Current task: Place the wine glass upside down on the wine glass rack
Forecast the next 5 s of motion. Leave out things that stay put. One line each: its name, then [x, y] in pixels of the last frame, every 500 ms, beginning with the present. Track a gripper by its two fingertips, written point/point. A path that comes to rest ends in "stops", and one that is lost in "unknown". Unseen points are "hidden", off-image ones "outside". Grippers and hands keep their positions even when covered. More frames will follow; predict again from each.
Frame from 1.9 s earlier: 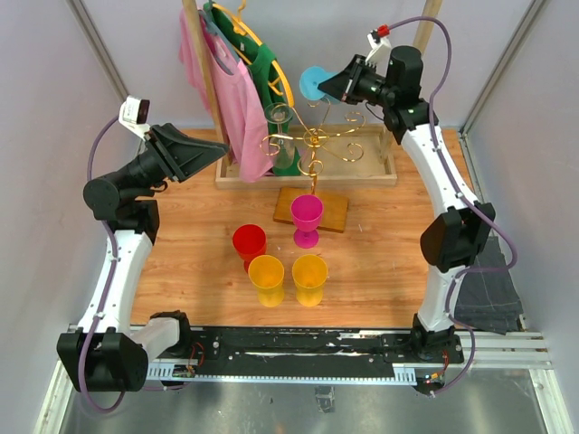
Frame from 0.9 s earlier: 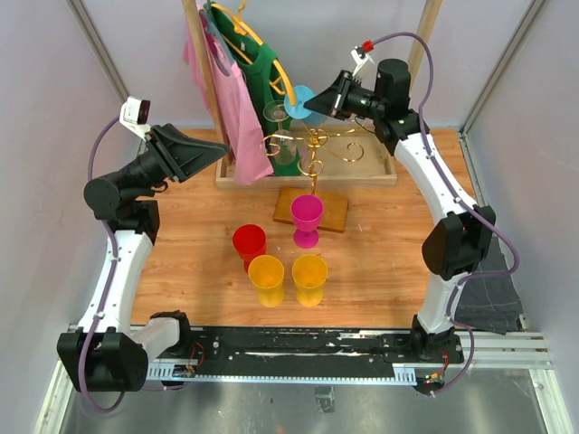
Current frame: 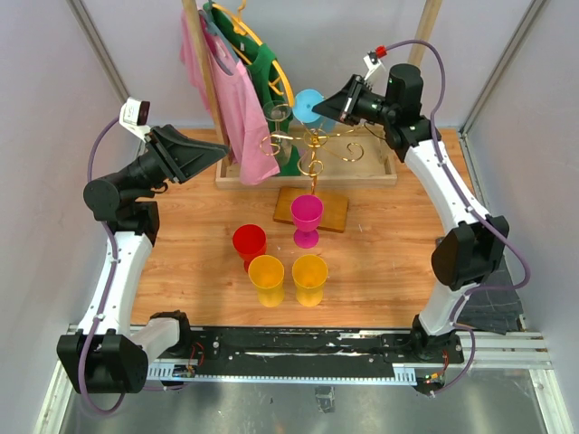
robot's left gripper: [228, 147]/[224, 149] [228, 147]/[224, 149] [228, 147]/[224, 149] [228, 148]/[225, 149] [228, 148]/[225, 150] [228, 149]/[225, 150] [228, 149]/[225, 150] [229, 150]/[227, 151] [230, 148]/[232, 147] [234, 186]/[241, 185] [233, 227]/[242, 227]
robot's right gripper: [314, 109]/[315, 109] [325, 100]/[325, 100] [321, 97]/[321, 97] [316, 93]/[318, 95] [316, 89]/[320, 94] [319, 88]/[326, 95] [325, 93]/[332, 99] [347, 89]/[358, 97] [367, 100]/[380, 106] [380, 154]/[395, 156] [377, 168]/[393, 170]

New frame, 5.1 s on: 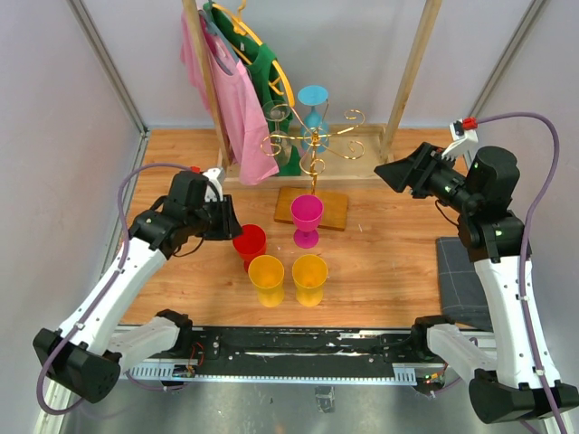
red wine glass: [251, 249] [249, 247] [248, 246] [231, 203] [230, 158] [276, 139] [280, 133] [262, 133] [255, 132] [251, 130] [250, 126]
robot's left gripper: [233, 231]/[242, 231] [233, 236]/[241, 237] [231, 237]/[231, 237] [199, 202]/[199, 202] [202, 157]/[202, 157] [235, 130]/[235, 130] [268, 131]/[268, 131] [242, 133]/[241, 133] [243, 130]/[243, 130] [242, 128]/[242, 128] [240, 124]/[240, 124]
robot's right gripper: [377, 168]/[393, 170] [376, 170]/[391, 173] [375, 171]/[391, 174] [375, 171]/[391, 173] [376, 166]/[391, 168] [375, 162]/[390, 163] [371, 153]/[386, 153] [365, 134]/[371, 131] [348, 117]/[343, 109] [318, 120]/[311, 113] [308, 129]/[302, 123]

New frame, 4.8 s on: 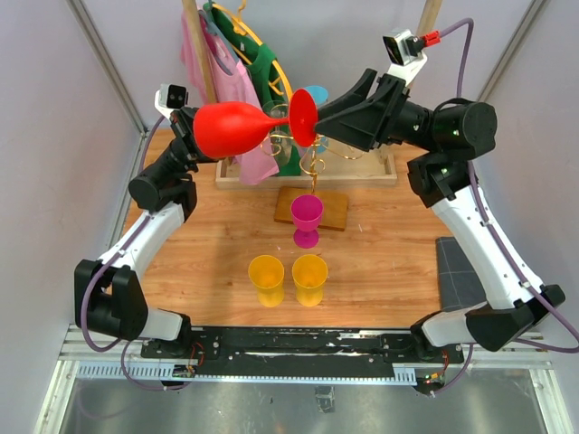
red wine glass: [251, 127] [249, 124] [259, 112] [297, 91] [357, 86] [385, 93] [377, 101] [363, 107] [349, 110] [338, 118] [348, 126]
robot's left gripper: [241, 125]/[240, 125] [240, 123]/[239, 123] [247, 123]/[233, 122] [241, 133]/[228, 130] [235, 135]/[224, 134] [234, 140]/[223, 139] [233, 143]/[222, 142] [233, 148]/[223, 147] stops
robot's right gripper: [314, 125]/[306, 117] [299, 131]/[298, 129] [302, 133]/[301, 132] [324, 122]/[323, 122] [363, 104]/[364, 104] [382, 100]/[383, 100] [374, 99]/[375, 99] [363, 97]/[364, 97] [350, 101]/[350, 101] [343, 110]/[344, 111] [348, 125]/[348, 125]

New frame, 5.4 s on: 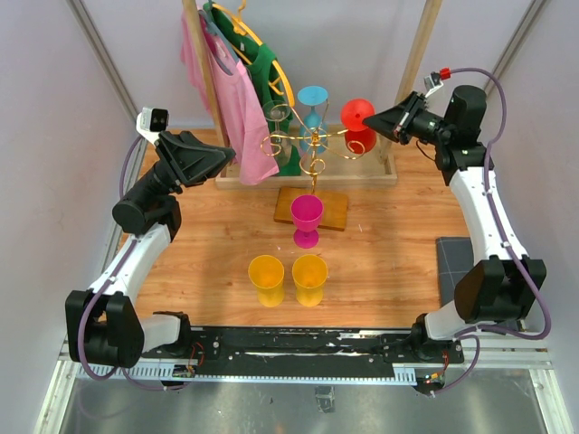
red wine glass: [359, 128] [360, 126] [360, 123] [356, 125] [355, 132] [351, 132] [348, 133] stops
robot's left gripper: [233, 150]/[224, 151] [233, 151]/[224, 152] [234, 153]/[225, 154] [234, 153]/[225, 154] [234, 154]/[225, 156] [234, 155]/[225, 156] [235, 157]/[227, 159] [236, 158]/[228, 160] [236, 159]/[228, 160] [241, 156]/[242, 157] [265, 195]/[270, 195]
robot's right gripper: [364, 121]/[364, 121] [361, 119]/[362, 120] [367, 113]/[367, 114] [362, 108]/[363, 109] [362, 104]/[363, 108] [362, 105]/[364, 111] [378, 109]/[381, 116] [390, 105]/[392, 112] [374, 115]/[377, 123] [381, 148]/[388, 153] [383, 173]/[390, 177]

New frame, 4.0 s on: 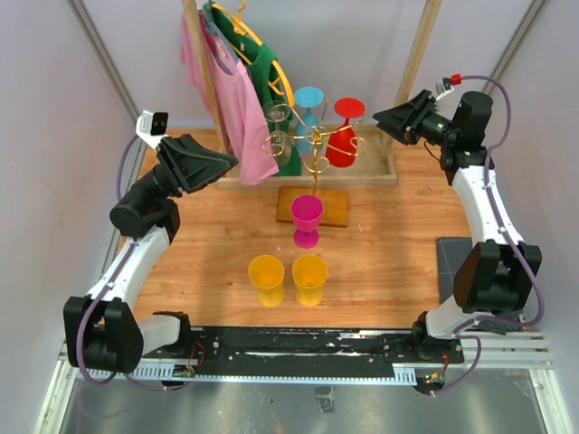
magenta wine glass: [307, 220] [307, 220] [307, 220] [307, 220] [307, 220] [307, 220] [306, 220] [306, 222] [308, 218] [316, 211] [324, 205]
robot's left gripper: [237, 159]/[229, 161] [241, 156]/[242, 157] [266, 198]/[272, 198] [277, 216]/[285, 215] [283, 206]/[292, 204] [287, 209]/[296, 207] [287, 211]/[295, 208] [285, 217]/[290, 216] [285, 218]/[286, 218] [293, 196]/[293, 196] [302, 201]/[302, 201]
robot's right gripper: [375, 116]/[377, 124] [381, 152]/[388, 157] [383, 173]/[390, 178] [383, 176]/[391, 181] [383, 179]/[391, 184] [383, 181]/[391, 185] stops

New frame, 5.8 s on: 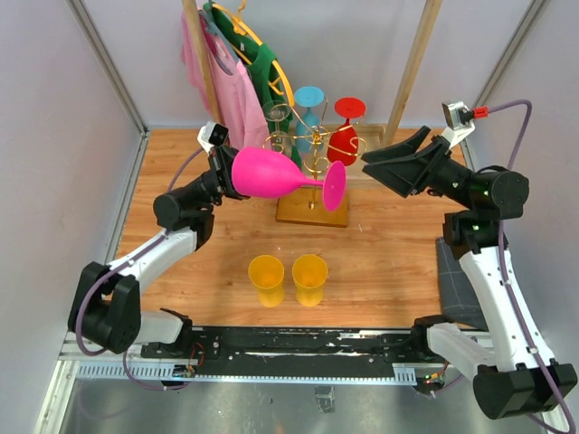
magenta wine glass: [282, 176] [279, 161] [283, 153] [295, 147] [329, 132] [382, 127] [390, 149] [377, 144] [369, 141] [363, 143] [359, 146]
robot's left gripper: [273, 171]/[273, 171] [271, 156]/[270, 156] [272, 152]/[272, 152] [279, 152]/[265, 147] [267, 158]/[254, 151] [264, 158]/[257, 156] [263, 165]/[260, 162] stops
robot's right gripper: [364, 165]/[362, 155] [341, 167]/[332, 154] [328, 164]/[325, 161] [332, 168]/[331, 167] [354, 164]/[354, 163] [379, 136]/[379, 136] [388, 141]/[389, 141] [378, 134]/[378, 135] [369, 132]/[369, 133] [360, 132]/[360, 133] [359, 131]/[360, 132]

